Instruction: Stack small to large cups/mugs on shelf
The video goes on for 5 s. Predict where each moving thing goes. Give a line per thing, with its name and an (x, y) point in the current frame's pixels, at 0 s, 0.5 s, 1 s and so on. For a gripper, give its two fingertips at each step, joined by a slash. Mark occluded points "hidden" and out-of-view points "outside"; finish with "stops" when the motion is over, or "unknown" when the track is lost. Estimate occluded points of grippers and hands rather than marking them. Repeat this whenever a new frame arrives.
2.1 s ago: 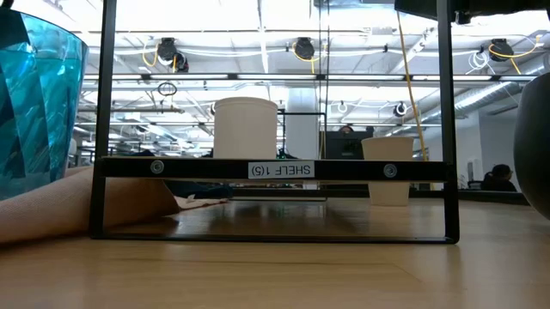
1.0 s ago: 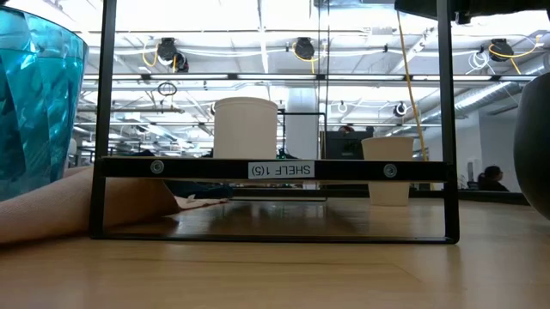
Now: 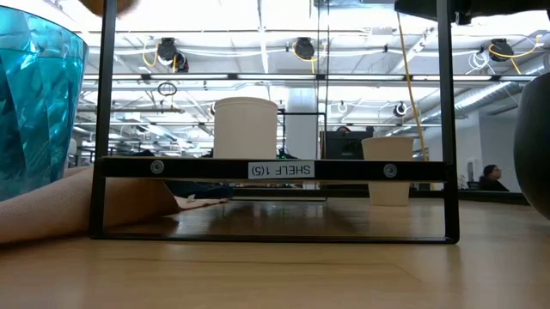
orange plastic cup: (107, 2) (137, 14) (167, 27) (190, 45) (204, 56) (211, 79) (215, 96) (221, 98) (223, 100) (227, 102) (229, 103)
robot's left gripper: outside (171, 1)/(171, 1) (190, 24)/(190, 24) (208, 55)/(207, 55) (225, 63)/(225, 63) (235, 68)/(235, 68) (231, 99)/(231, 99) (239, 96)/(239, 96) (240, 100)/(239, 99) (243, 101)/(239, 97) (241, 100)/(235, 94)
robot's right gripper: (393, 8)/(393, 9) (393, 11)/(393, 12) (393, 11)/(393, 12) (393, 17)/(393, 18) (393, 18)/(393, 18) (394, 22)/(393, 22) stops

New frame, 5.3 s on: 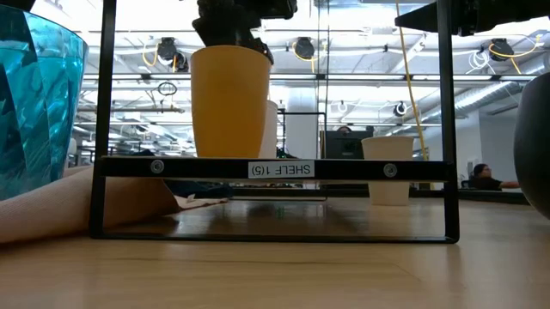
robot's left gripper: (242, 94)/(236, 88) (224, 26)/(218, 19) outside (76, 6)/outside (80, 28)/(69, 17) (82, 21)/(71, 9) (84, 22)/(73, 11) stops
robot's right gripper: (394, 25)/(393, 25) (394, 22)/(393, 22) (396, 14)/(396, 15) (404, 1)/(405, 2) (389, 72)/(390, 72) (368, 102)/(369, 101) (376, 124)/(376, 124) (380, 142)/(379, 143) stops

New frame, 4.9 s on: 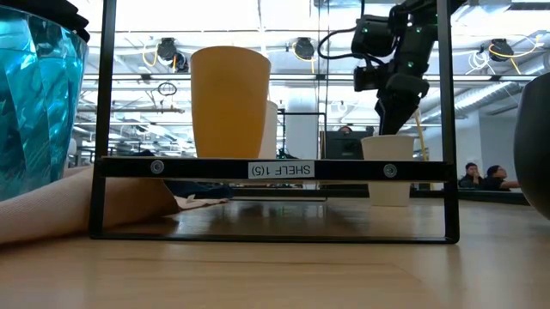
small paper cup: (388, 170) (388, 170) (390, 169) (367, 136) (333, 82) (316, 109) (311, 127) (307, 142) stops
robot's right gripper: (382, 144)/(380, 145) (383, 155)/(382, 156) (382, 155)/(382, 155) (362, 123)/(362, 123) (335, 77)/(335, 77) (316, 103)/(316, 103) (306, 116)/(306, 116) (305, 134)/(305, 134) (304, 134)/(304, 135) (302, 129)/(303, 133) (307, 81)/(307, 86)

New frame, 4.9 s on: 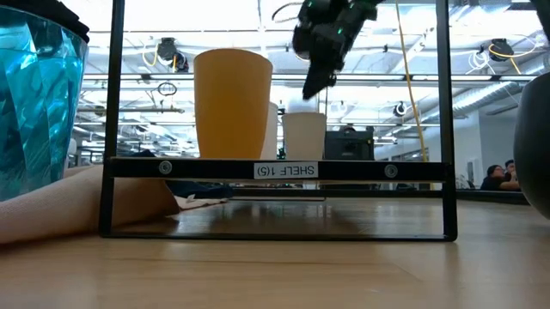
black mug: (540, 146) (540, 146) (540, 146) (540, 146) (540, 146) (540, 146) (540, 146) (540, 146) (539, 144) (536, 139) (534, 134)
robot's left gripper: (87, 31)/(77, 21) (88, 26)/(79, 16) (92, 15)/(82, 4) (95, 14)/(86, 3) (103, 26)/(95, 16) (112, 19)/(104, 10) (112, 18)/(104, 8) (112, 19)/(104, 9) (111, 20)/(103, 10) (110, 20)/(102, 11) (108, 25)/(100, 17)
robot's right gripper: (305, 98)/(305, 103) outside outside/(438, 2) (475, 29)/(459, 48) outside/(495, 3) outside outside outside/(545, 102) outside/(544, 131) outside/(529, 133) outside

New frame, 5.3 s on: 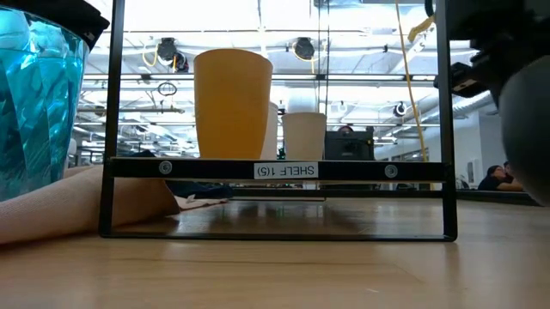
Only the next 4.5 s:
black mug: (533, 130) (466, 63) (377, 73) (346, 91) (337, 102) (331, 111) (324, 119) (321, 123) (322, 127) (320, 128)
robot's left gripper: (109, 25)/(100, 16) (108, 25)/(100, 16) (104, 27)/(95, 18) (101, 27)/(91, 17) (100, 30)/(90, 21) stops
robot's right gripper: (522, 132)/(520, 132) (421, 64)/(421, 65) (354, 69)/(353, 70) (327, 90)/(326, 90) (315, 100)/(315, 100) (307, 104)/(307, 104) (302, 110)/(301, 110) (301, 111)/(300, 111) (301, 121)/(300, 121) (299, 120)/(297, 120)

